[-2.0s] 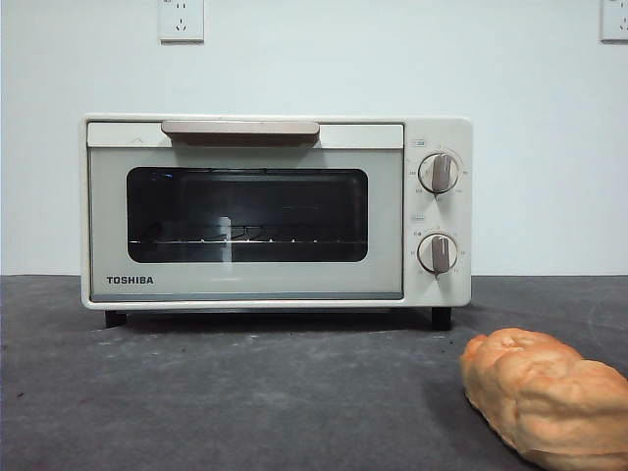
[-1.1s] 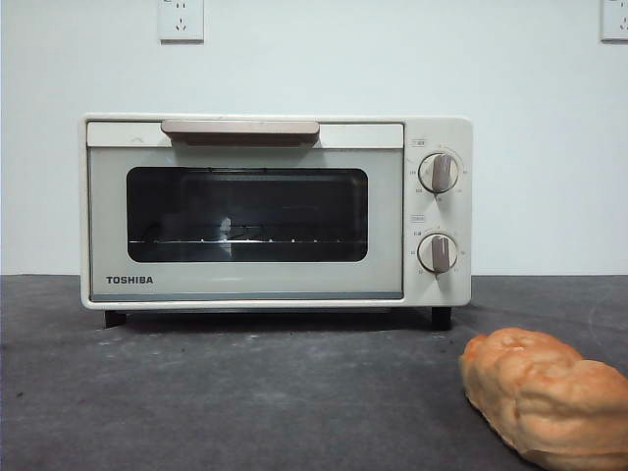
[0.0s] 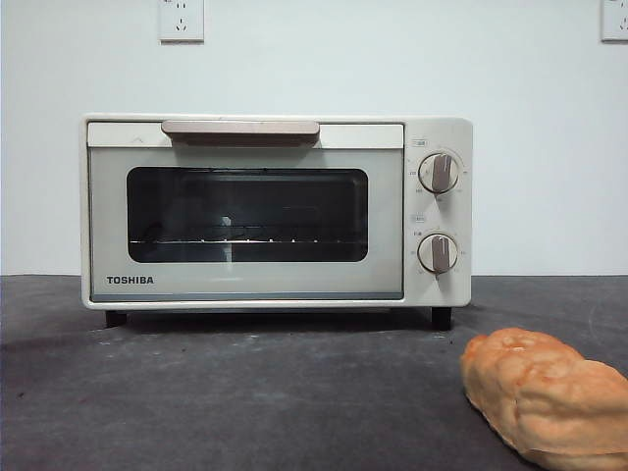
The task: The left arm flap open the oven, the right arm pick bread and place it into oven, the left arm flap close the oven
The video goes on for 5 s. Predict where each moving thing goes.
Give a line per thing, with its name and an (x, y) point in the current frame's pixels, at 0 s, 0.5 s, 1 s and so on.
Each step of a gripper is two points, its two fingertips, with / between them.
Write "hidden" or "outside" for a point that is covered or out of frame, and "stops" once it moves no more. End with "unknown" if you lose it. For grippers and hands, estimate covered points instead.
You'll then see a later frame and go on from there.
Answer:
golden bread loaf: (551, 398) (551, 398) (551, 398) (551, 398) (551, 398) (544, 369) (544, 217) (551, 128) (552, 114) stops
left gripper: outside outside outside outside outside outside (77, 9)/(81, 3) (154, 33)/(159, 26) (210, 79)/(215, 72) (230, 115)/(236, 109) (240, 124)/(246, 117)
right gripper: outside outside outside (526, 269)/(615, 263) (486, 353)/(574, 338) (466, 358)/(553, 342) (468, 212)/(551, 193) (478, 131)/(564, 104) (482, 118)/(569, 88) stops

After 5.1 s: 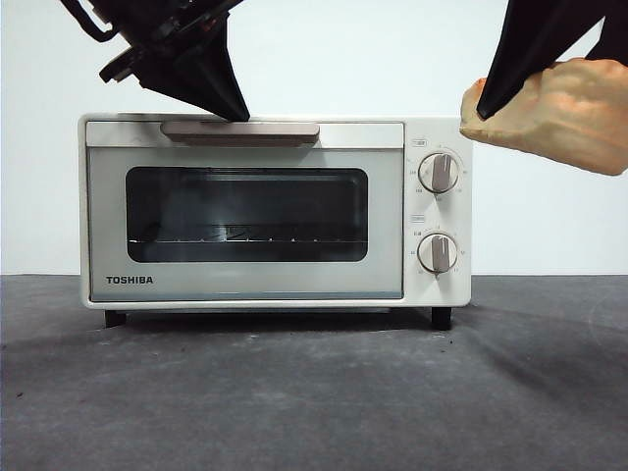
golden bread loaf: (552, 114) (551, 113) (550, 112) (547, 109) (415, 116) (299, 188) (303, 206) (306, 228) stops
oven door with glass window: (245, 211) (239, 216) (232, 257) (228, 323) (228, 330) stops
left gripper: (242, 124)/(248, 117) (243, 149)/(251, 141) (225, 160)/(234, 151) (201, 139)/(210, 132) (18, 126)/(26, 119) outside outside outside outside (41, 128)/(49, 118) (15, 211)/(21, 202)
right gripper: (482, 117)/(569, 87) (480, 115)/(567, 85) (478, 113)/(565, 85) (473, 109)/(560, 84) (357, 117)/(435, 105) (264, 186)/(327, 180) (280, 190)/(331, 197) (267, 214)/(337, 219) (278, 126)/(359, 135) outside (505, 0)/(572, 44)

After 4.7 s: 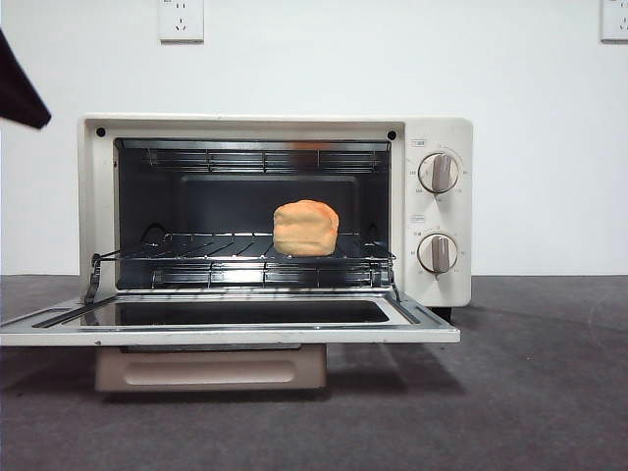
golden bread loaf: (306, 229) (306, 229) (306, 229) (309, 227) (312, 209) (310, 214) stops
oven door with glass window: (228, 330) (228, 330) (228, 330) (232, 325) (239, 238) (244, 223) (248, 211) stops
left gripper: (41, 128)/(49, 118) (0, 263)/(4, 255) (23, 349)/(31, 341) (38, 361)/(47, 350) (80, 297)/(87, 289) (89, 238)/(95, 230) (93, 180)/(98, 171) (67, 108)/(73, 100) outside outside outside
right gripper: outside (506, 0)/(572, 44) (516, 8)/(573, 55) (501, 0)/(561, 46) (501, 0)/(561, 47) (501, 0)/(561, 47) (500, 0)/(558, 44) (482, 0)/(537, 29) (457, 0)/(509, 24) (442, 0)/(490, 15) (437, 0)/(482, 2)

